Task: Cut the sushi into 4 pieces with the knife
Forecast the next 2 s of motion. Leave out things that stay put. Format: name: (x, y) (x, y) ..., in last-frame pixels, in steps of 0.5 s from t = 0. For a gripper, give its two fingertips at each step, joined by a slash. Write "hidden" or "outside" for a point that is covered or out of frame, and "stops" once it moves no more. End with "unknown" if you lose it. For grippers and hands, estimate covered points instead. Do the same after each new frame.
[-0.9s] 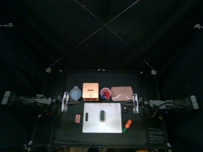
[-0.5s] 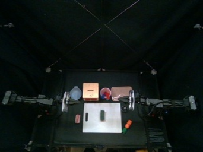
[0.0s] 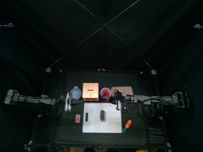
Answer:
robot's right gripper: (109, 101)/(109, 100) (107, 104)/(107, 96) (107, 101)/(107, 94) (107, 99)/(107, 92) (107, 98)/(107, 91)

